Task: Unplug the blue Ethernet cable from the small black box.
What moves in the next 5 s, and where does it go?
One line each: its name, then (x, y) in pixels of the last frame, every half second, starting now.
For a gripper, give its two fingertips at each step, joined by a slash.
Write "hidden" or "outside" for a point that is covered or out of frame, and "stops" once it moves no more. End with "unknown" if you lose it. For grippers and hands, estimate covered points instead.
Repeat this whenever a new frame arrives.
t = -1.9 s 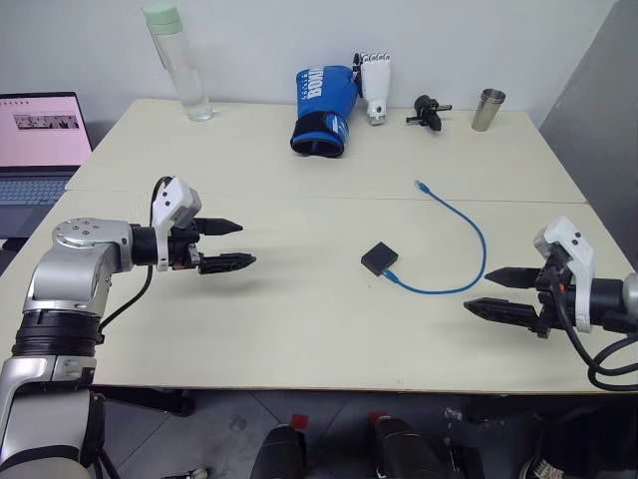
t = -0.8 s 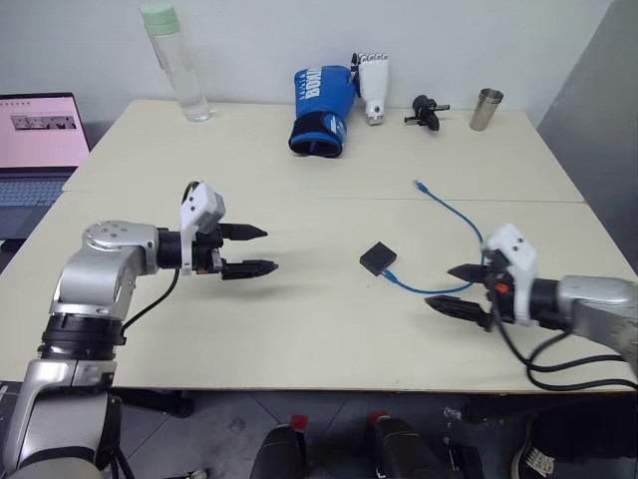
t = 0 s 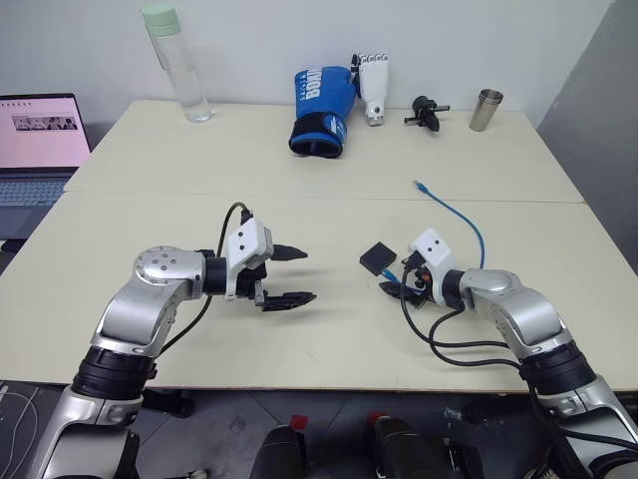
small black box: (379, 258) (376, 260) (382, 208) (354, 195) (345, 194) (344, 192) (339, 183) (326, 167) (319, 157) (320, 160) (321, 163)
blue Ethernet cable: (447, 249) (447, 250) (447, 216) (427, 201) (420, 198) (419, 196) (415, 192) (409, 187) (406, 184) stops
left gripper: (308, 255)/(317, 295) (305, 250)/(315, 290) (298, 208)/(311, 237) (321, 186)/(335, 211) (334, 185)/(345, 205) (340, 188)/(347, 200) (336, 180)/(342, 190) (322, 165)/(326, 172) (313, 156)/(317, 162) (314, 158)/(318, 165) (315, 161)/(319, 168)
right gripper: (402, 261)/(379, 284) (393, 269)/(383, 279) (401, 215)/(397, 222) (376, 197)/(375, 207) (366, 193)/(366, 206) (363, 188)/(362, 206) (362, 176)/(359, 200) (363, 166)/(356, 184) (361, 161)/(349, 177) (354, 165)/(346, 176) (347, 168)/(342, 175)

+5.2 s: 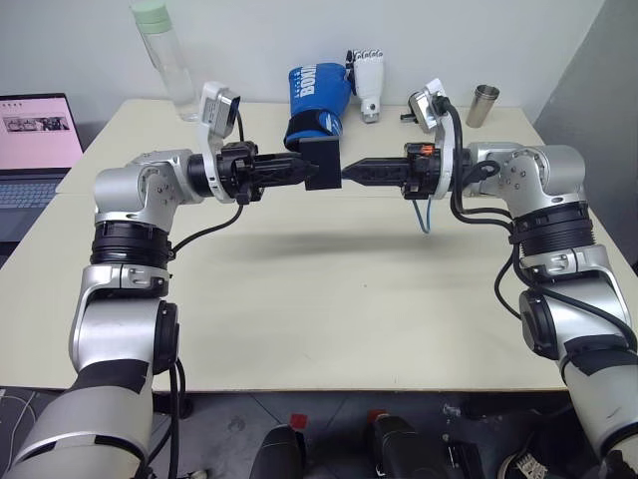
blue Ethernet cable: (404, 190) (404, 189) (406, 191) (407, 191) (407, 191) (407, 191) (406, 192) (410, 200) (424, 217) (437, 233) (445, 240)
right gripper: (344, 170)/(341, 175) (346, 169)/(343, 174) (351, 170)/(348, 178) (360, 172)/(346, 187) (357, 171)/(348, 183) (349, 170)/(345, 178) (347, 172)/(344, 177) (357, 187)/(354, 192) (380, 221)/(375, 226) (398, 246)/(390, 254) (401, 224)/(383, 246)

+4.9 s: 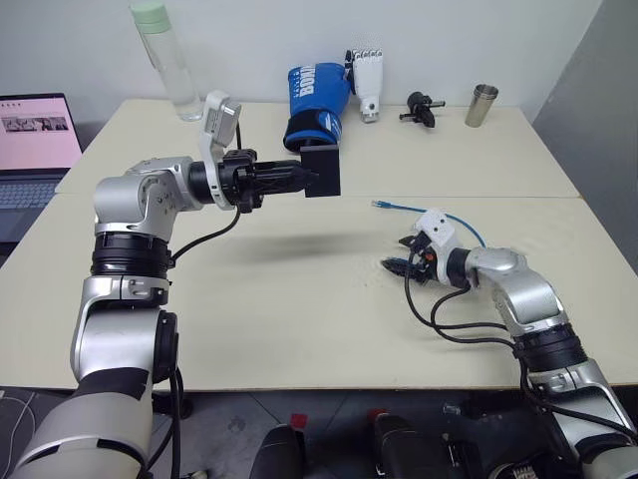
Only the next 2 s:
small black box: (321, 171) (300, 177) (263, 200) (262, 205) (262, 208)
left gripper: (315, 170)/(319, 176) (294, 176)/(299, 182) (257, 199)/(267, 202) (256, 203)/(267, 206) (247, 212)/(274, 219)
right gripper: (398, 241)/(380, 262) (412, 159)/(398, 181) (387, 187)/(363, 223) (403, 210)/(379, 240) (411, 217)/(386, 243)

